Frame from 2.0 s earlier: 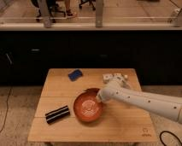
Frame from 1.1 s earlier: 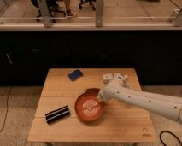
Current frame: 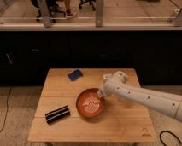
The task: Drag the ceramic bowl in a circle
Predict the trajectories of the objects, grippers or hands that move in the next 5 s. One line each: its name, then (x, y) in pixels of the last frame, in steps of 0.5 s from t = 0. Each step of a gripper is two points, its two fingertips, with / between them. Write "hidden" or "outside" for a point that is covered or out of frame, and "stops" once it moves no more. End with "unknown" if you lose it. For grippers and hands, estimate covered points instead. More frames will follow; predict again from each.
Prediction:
orange ceramic bowl: (90, 103) (84, 102) (85, 107) (86, 112) (92, 110) (95, 105) (94, 99) (87, 101) (83, 106) (85, 108) (91, 108)
robot's right gripper: (101, 95)/(99, 95) (94, 94)/(93, 94) (91, 99)/(90, 100) (95, 103)/(94, 104) (106, 102)/(104, 103) (106, 95)/(104, 96) (104, 91)/(102, 91) (97, 91)/(95, 92) (93, 96)/(91, 97) (93, 101)/(92, 102) (104, 102)/(102, 103)

